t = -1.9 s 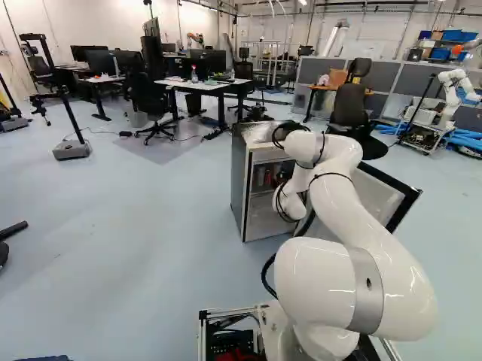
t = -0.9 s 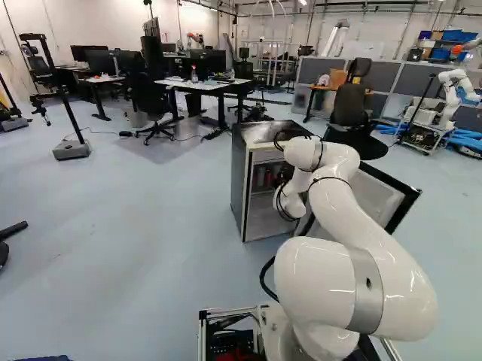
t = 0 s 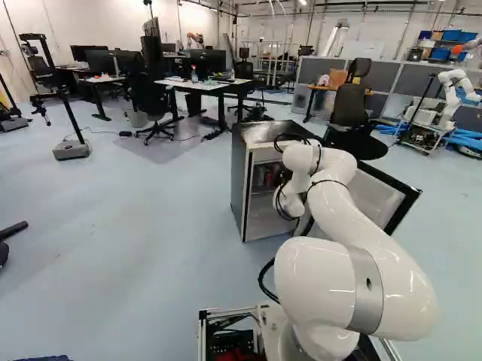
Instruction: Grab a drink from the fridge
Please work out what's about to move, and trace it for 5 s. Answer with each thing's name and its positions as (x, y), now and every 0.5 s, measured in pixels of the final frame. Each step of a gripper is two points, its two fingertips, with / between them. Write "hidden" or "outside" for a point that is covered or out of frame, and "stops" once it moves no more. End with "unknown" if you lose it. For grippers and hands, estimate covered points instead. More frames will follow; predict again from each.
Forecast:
robot's right gripper: (275, 178)/(290, 178) (278, 177)/(286, 177) (279, 178)/(286, 178) (281, 176)/(289, 177) (283, 176)/(291, 177) (284, 177)/(292, 177) (285, 177)/(294, 178) (286, 178)/(295, 179) (286, 183)/(296, 184) (286, 181)/(296, 182) (287, 175)/(297, 176)

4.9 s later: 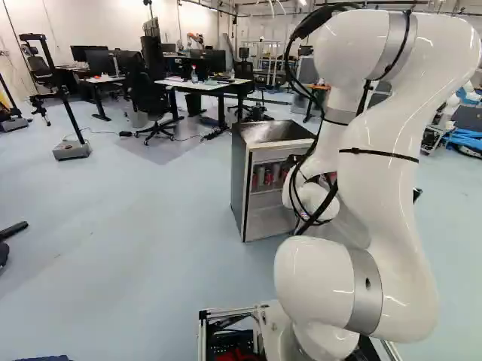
robot's right gripper: (287, 177)/(297, 178) (288, 170)/(298, 171) (288, 163)/(299, 163) (289, 155)/(299, 156) (288, 153)/(298, 154) (287, 151)/(297, 151) (286, 146)/(297, 146) (285, 140)/(296, 140) (284, 135)/(295, 135) (283, 132)/(293, 131) (281, 131)/(290, 131)

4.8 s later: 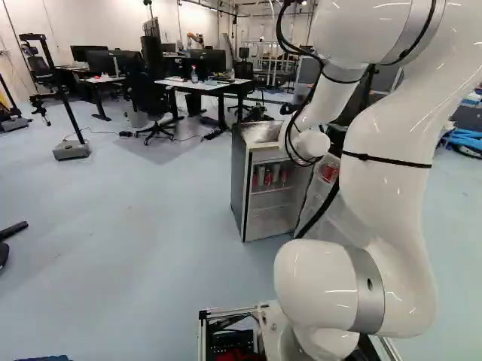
robot's right gripper: (282, 132)/(291, 131) (280, 130)/(289, 129) (278, 128)/(287, 127) (275, 127)/(284, 126) (274, 125)/(283, 125) (273, 125)/(282, 125) (274, 127)/(283, 127) (274, 127)/(283, 127) (268, 127)/(291, 127) (268, 130)/(293, 130) (271, 133)/(297, 134)

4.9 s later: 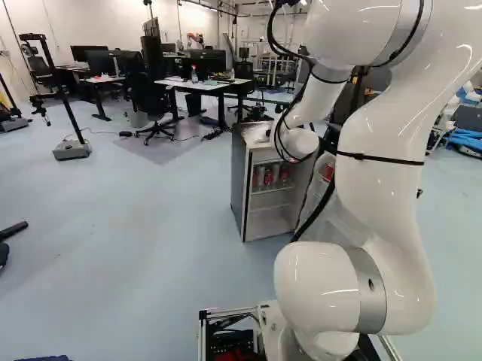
robot's right gripper: (270, 132)/(296, 133) (279, 135)/(306, 136) (290, 135)/(318, 137) (300, 141)/(329, 145) (309, 147)/(339, 152) (318, 151)/(349, 156) (327, 148)/(359, 154) (336, 141)/(369, 148) (344, 138)/(376, 147) (349, 142)/(380, 154) (353, 146)/(384, 161)

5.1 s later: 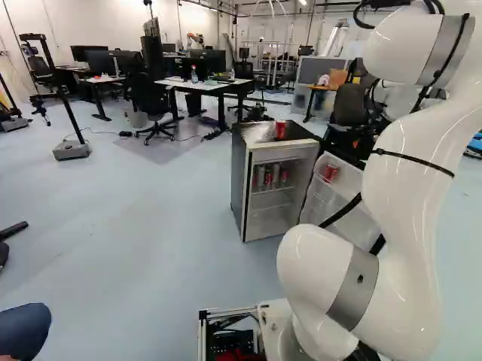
black and white mini fridge door: (351, 209) (351, 209) (351, 209) (351, 209) (351, 209) (347, 210) (340, 211) (333, 212) (323, 213) (311, 212) (302, 211)
robot's right gripper: (354, 147)/(385, 162) (360, 154)/(389, 169) (363, 161)/(393, 177) (361, 166)/(390, 182) (359, 168)/(388, 184) (355, 170)/(384, 187) (350, 172)/(380, 189) (345, 174)/(375, 191) (339, 175)/(369, 193) (334, 176)/(364, 193) (329, 176)/(359, 193)

